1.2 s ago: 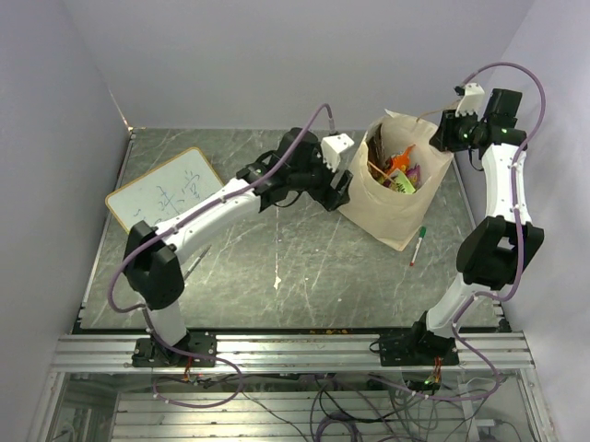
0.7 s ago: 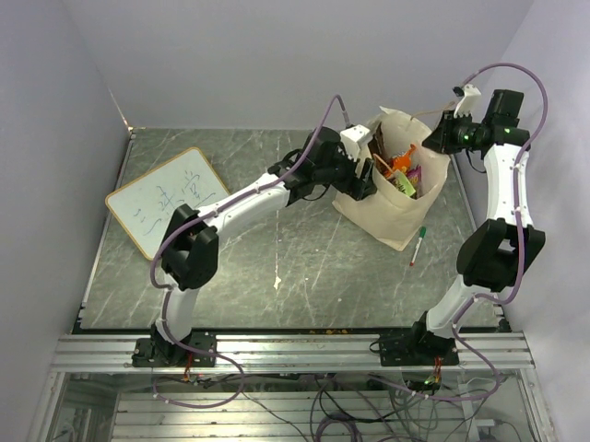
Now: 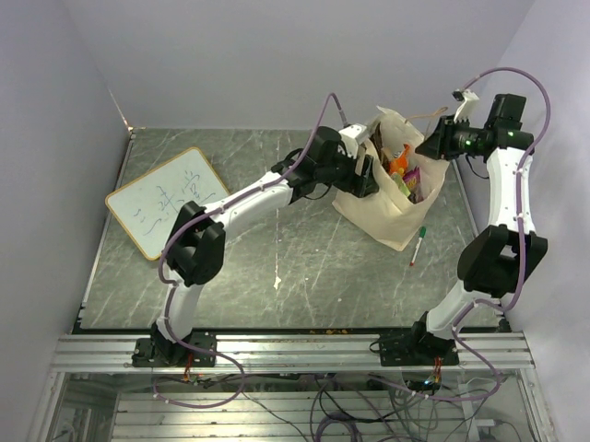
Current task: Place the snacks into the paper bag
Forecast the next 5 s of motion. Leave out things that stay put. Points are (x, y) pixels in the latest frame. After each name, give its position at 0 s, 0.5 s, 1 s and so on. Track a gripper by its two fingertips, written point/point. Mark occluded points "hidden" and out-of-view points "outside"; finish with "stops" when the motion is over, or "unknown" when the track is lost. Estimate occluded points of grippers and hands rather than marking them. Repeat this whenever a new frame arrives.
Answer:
robot's left gripper: (355, 175)/(377, 186) (335, 179)/(355, 197) (288, 159)/(311, 182) (216, 139)/(248, 153) (164, 140)/(201, 145) (152, 147)/(192, 151) (148, 140)/(189, 145) stops
robot's right gripper: (416, 149)/(421, 148) (427, 134)/(446, 131) (431, 127)/(464, 120) (419, 125)/(457, 115) (409, 143)/(444, 132) (417, 154)/(455, 145) (430, 142)/(473, 136) (443, 143)/(487, 139) (444, 145)/(487, 142) stops

